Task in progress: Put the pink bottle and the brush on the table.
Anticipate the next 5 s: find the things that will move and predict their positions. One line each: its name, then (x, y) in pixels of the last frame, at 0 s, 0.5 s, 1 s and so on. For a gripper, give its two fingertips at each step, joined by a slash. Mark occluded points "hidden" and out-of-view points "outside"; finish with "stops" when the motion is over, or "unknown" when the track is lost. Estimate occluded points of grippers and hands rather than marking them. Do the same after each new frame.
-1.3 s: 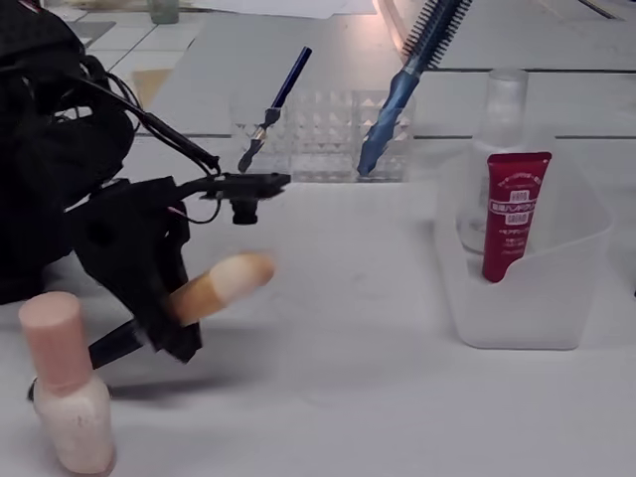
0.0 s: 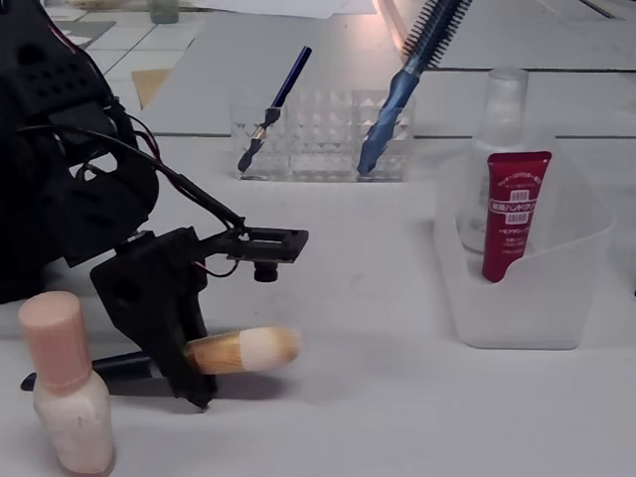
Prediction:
makeup brush with navy and gold handle: (162, 364) (164, 377) (165, 390) (167, 403) stops
gripper: (208, 403)/(210, 401) (217, 406)/(229, 390) (221, 400)/(251, 364) (264, 345)/(311, 300) (335, 216)/(396, 137) (332, 143)/(345, 118) (276, 186)/(276, 185) (250, 213)/(250, 213) (236, 229)/(236, 229) stops

